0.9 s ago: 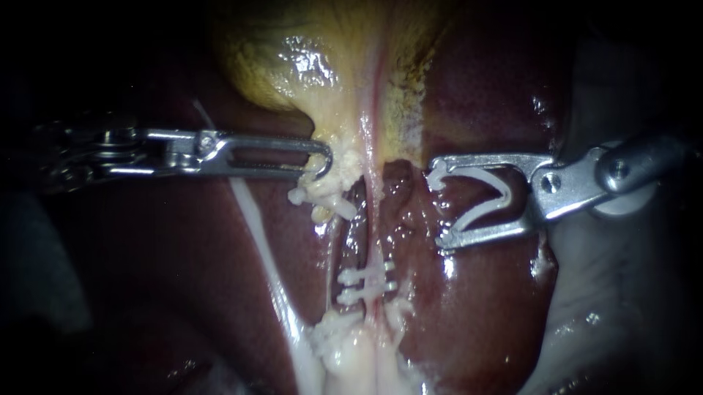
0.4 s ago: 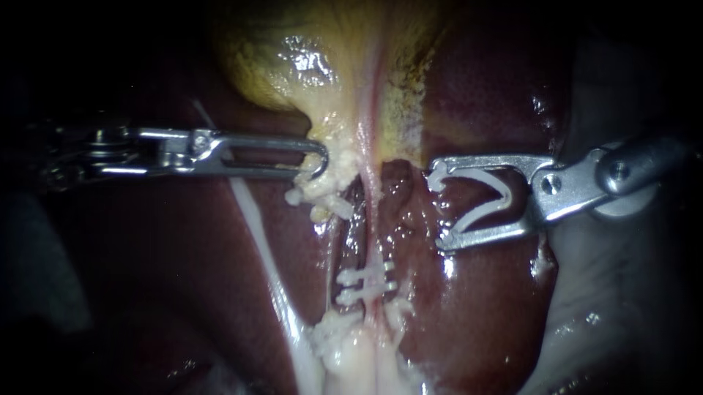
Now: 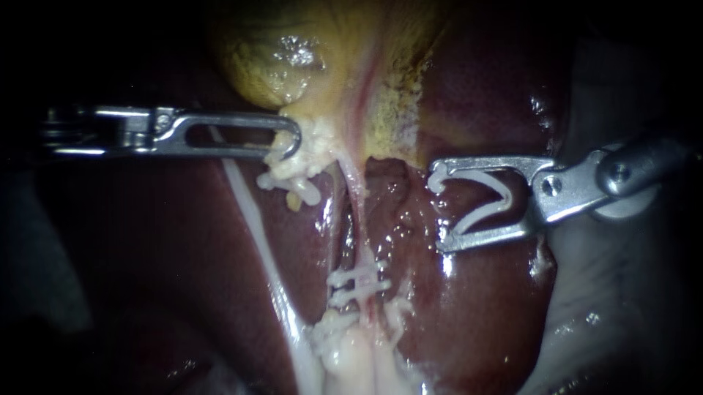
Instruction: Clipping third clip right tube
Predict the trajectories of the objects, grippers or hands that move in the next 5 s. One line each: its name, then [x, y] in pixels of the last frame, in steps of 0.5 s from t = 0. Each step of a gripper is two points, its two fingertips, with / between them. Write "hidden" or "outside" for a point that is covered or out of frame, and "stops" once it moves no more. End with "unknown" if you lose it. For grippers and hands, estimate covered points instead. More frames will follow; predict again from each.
white surgical clip: [475, 203] [475, 203] [449, 200] [417, 201] [385, 203] [362, 204] [353, 203] [344, 202] [338, 201] stops
left gripper: [301, 134]/[298, 142] [283, 123]/[280, 131] [283, 125]/[280, 133] [284, 127]/[281, 134] [284, 128]/[281, 136] [283, 128]/[280, 136] [281, 126]/[278, 134] stops
right gripper: [432, 167]/[438, 247] [429, 166]/[436, 247] [412, 167]/[412, 239] [382, 171]/[379, 237] [352, 176]/[346, 234] [330, 179]/[323, 232] [320, 180]/[315, 230] [311, 181]/[307, 229] [302, 183]/[301, 226] [294, 185]/[295, 224] [295, 189]/[295, 221]

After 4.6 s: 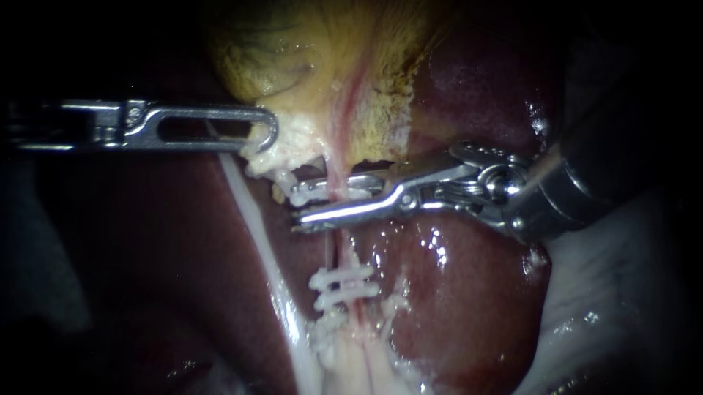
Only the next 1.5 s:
right gripper: [292, 185]/[293, 224] [295, 190]/[295, 220] [298, 195]/[298, 216] [301, 200]/[300, 212]

